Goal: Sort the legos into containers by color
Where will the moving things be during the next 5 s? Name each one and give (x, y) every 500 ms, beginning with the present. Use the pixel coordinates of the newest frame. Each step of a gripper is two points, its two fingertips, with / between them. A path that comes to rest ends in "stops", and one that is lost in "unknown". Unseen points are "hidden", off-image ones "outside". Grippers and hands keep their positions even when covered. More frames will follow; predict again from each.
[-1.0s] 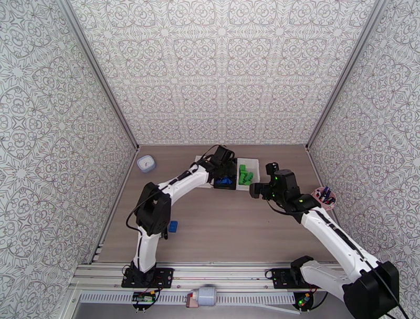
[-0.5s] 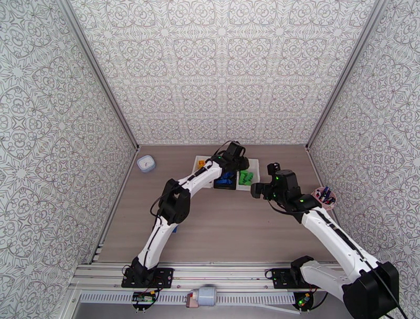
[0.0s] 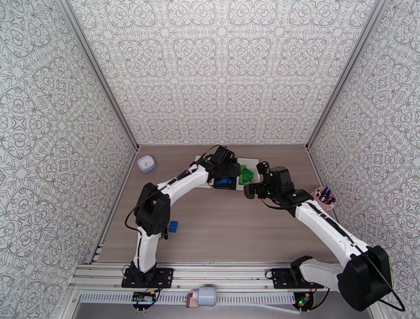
blue lego brick: (173, 226) (173, 226) (173, 226) (173, 226) (176, 226) (183, 219) (196, 203) (216, 175) (222, 165) hidden (223, 165)
left gripper: (222, 169)/(238, 175) (196, 192)/(212, 196) (178, 213)/(196, 215) (171, 222)/(188, 222) (171, 225)/(182, 225) (179, 218)/(188, 218) (192, 201)/(201, 201) (212, 172)/(220, 174) (217, 163)/(226, 166) (207, 165)/(221, 168) (187, 176)/(202, 179)
right gripper: (246, 194)/(257, 184) (230, 200)/(241, 188) (226, 203)/(238, 189) (226, 203)/(238, 189) (226, 202)/(238, 189) (227, 201)/(239, 188) (231, 198)/(243, 187) (238, 193)/(250, 184) (239, 192)/(251, 183) (243, 187)/(257, 181) (256, 184)/(273, 182)

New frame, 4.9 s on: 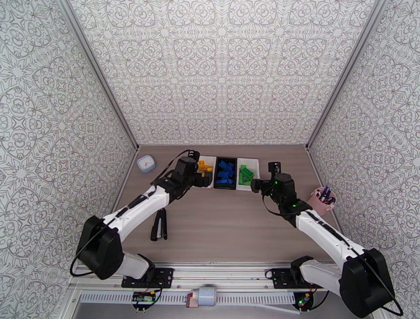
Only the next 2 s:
left gripper: (192, 172)/(207, 175) (167, 190)/(184, 192) (146, 194)/(165, 195) (146, 186)/(165, 187) (149, 183)/(167, 183)
right gripper: (253, 184)/(270, 181) (265, 183)/(284, 183) (270, 187)/(290, 187) (270, 185)/(297, 185) (272, 182)/(300, 182)

